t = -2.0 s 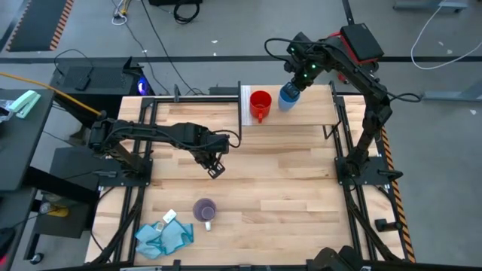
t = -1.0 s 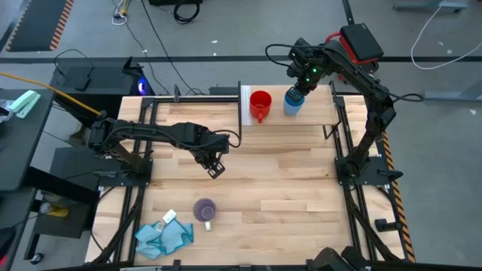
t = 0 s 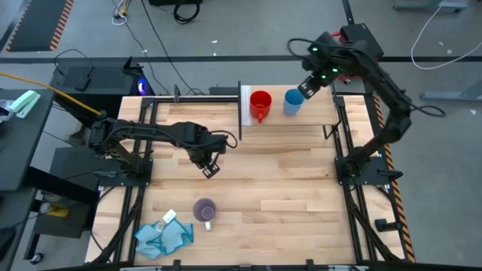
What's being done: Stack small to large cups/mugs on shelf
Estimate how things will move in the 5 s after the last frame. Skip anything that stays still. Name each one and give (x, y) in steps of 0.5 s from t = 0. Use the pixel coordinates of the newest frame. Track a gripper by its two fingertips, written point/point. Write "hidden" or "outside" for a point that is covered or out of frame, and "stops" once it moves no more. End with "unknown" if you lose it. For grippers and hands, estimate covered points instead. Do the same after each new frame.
purple mug with white handle: (205, 211) (205, 211) (205, 211) (206, 210) (207, 209) (217, 202) (226, 196) (226, 196) (236, 196) (243, 198) (254, 195)
robot's left gripper: (203, 162)/(205, 163) (184, 179)/(185, 181) (171, 201)/(172, 201) (167, 223)/(168, 224) (191, 224)/(192, 225) (207, 210)/(208, 210) (216, 205)/(217, 205) (208, 199)/(209, 199) (226, 191)/(227, 191) (232, 203)/(233, 203) (244, 205)/(244, 205)
robot's right gripper: (307, 88)/(311, 85) (320, 106)/(323, 103) (312, 146)/(314, 142) (285, 188)/(287, 184) (275, 204)/(276, 200) (277, 203)/(279, 198) (275, 203)/(277, 199) (276, 203)/(278, 199) (276, 203)/(278, 198) (278, 203)/(280, 199) (280, 206)/(282, 202)

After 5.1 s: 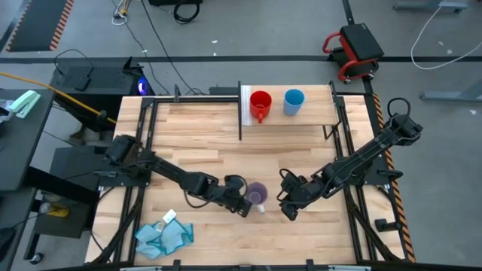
purple mug with white handle: (256, 194) (259, 194) (261, 192) (262, 190) (262, 190) (262, 190) (262, 190) (263, 189) (267, 192) (284, 179) (297, 142)
robot's left gripper: (248, 205)/(248, 205) (250, 209)/(250, 209) (252, 200)/(253, 200) (252, 201)/(253, 202) (246, 212)/(246, 212) (230, 222)/(230, 222) stops
robot's right gripper: (280, 205)/(282, 201) (279, 205)/(281, 201) (279, 203)/(281, 199) (276, 188)/(279, 184) (278, 178)/(280, 174) (268, 182)/(270, 178) (267, 182)/(269, 177) (269, 184)/(271, 179) (271, 184)/(271, 183) (283, 175)/(283, 174) (305, 129)/(306, 129)

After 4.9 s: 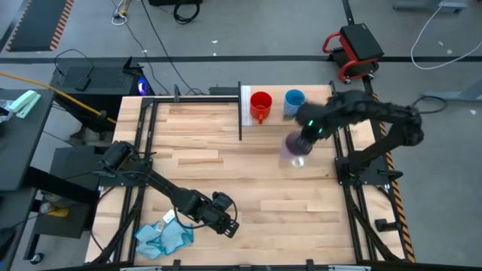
purple mug with white handle: (294, 148) (307, 117) (317, 103) (321, 105) (322, 104) (320, 102) stops
robot's right gripper: (302, 138)/(302, 138) (317, 106)/(317, 106) (327, 96)/(327, 95) (333, 101)/(334, 100) (331, 99)/(331, 99) (329, 96)/(329, 96) (330, 96)/(331, 96) (328, 95)/(331, 94) (329, 90)/(333, 89) (326, 92)/(327, 91) (312, 99)/(312, 99)

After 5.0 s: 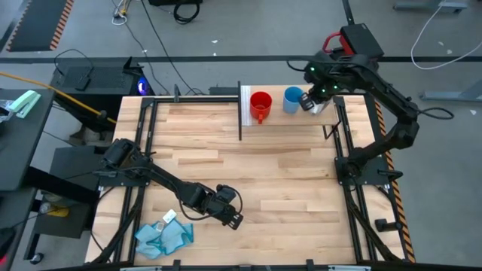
robot's left gripper: (234, 213)/(235, 214) (234, 213)/(235, 214) (234, 213)/(235, 214) (234, 214)/(235, 214) (234, 213)/(235, 214) (234, 213)/(235, 214) (234, 213)/(235, 214) (243, 214)/(243, 214) (245, 185)/(245, 185) (230, 169)/(231, 170) (229, 174)/(230, 175)
robot's right gripper: (312, 99)/(312, 99) (315, 111)/(315, 111) (311, 110)/(311, 110) (312, 108)/(312, 108) (315, 109)/(315, 109) (315, 109)/(315, 109) (313, 111)/(314, 111) (320, 123)/(320, 123) (321, 131)/(321, 131) (327, 155)/(327, 155) (336, 184)/(336, 183)

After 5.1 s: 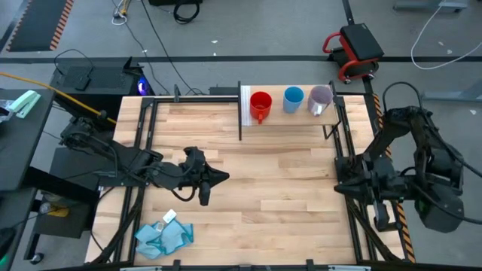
robot's left gripper: (229, 174)/(229, 175) (226, 189)/(226, 190) (217, 193)/(217, 194) (208, 174)/(207, 176) (203, 169)/(202, 170) (196, 174)/(195, 175) (203, 152)/(203, 153) (184, 129)/(184, 131) (170, 126)/(169, 127) (155, 125)/(155, 126) (160, 128)/(159, 129)
robot's right gripper: (335, 187)/(335, 186) (337, 200)/(336, 199) (350, 212)/(350, 211) (386, 179)/(385, 179) (372, 164)/(371, 164) (367, 186)/(366, 186) (363, 159)/(362, 159) (370, 144)/(369, 144) (373, 135)/(372, 134) (377, 127)/(376, 127) (368, 141)/(368, 140)

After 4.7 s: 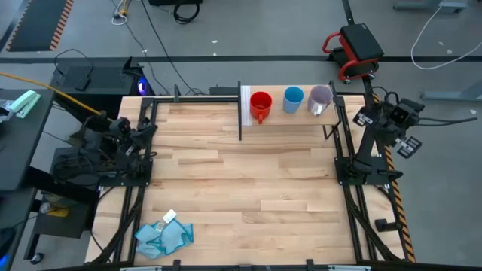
robot's left gripper: (157, 126)/(156, 128) (161, 129)/(161, 130) (162, 130)/(161, 132) (167, 138)/(166, 139) (172, 140)/(171, 141) (181, 142)/(181, 143) (179, 137)/(178, 138) (179, 138)/(178, 139) (188, 145)/(188, 146) stops
robot's right gripper: (375, 131)/(374, 130) (364, 140)/(363, 140) (355, 153)/(354, 153) (355, 169)/(354, 169) (352, 172)/(351, 172) (349, 179)/(348, 178) (348, 179)/(347, 179) (348, 179)/(348, 178) (337, 194)/(337, 193) (333, 198)/(333, 198) (334, 198)/(333, 198)

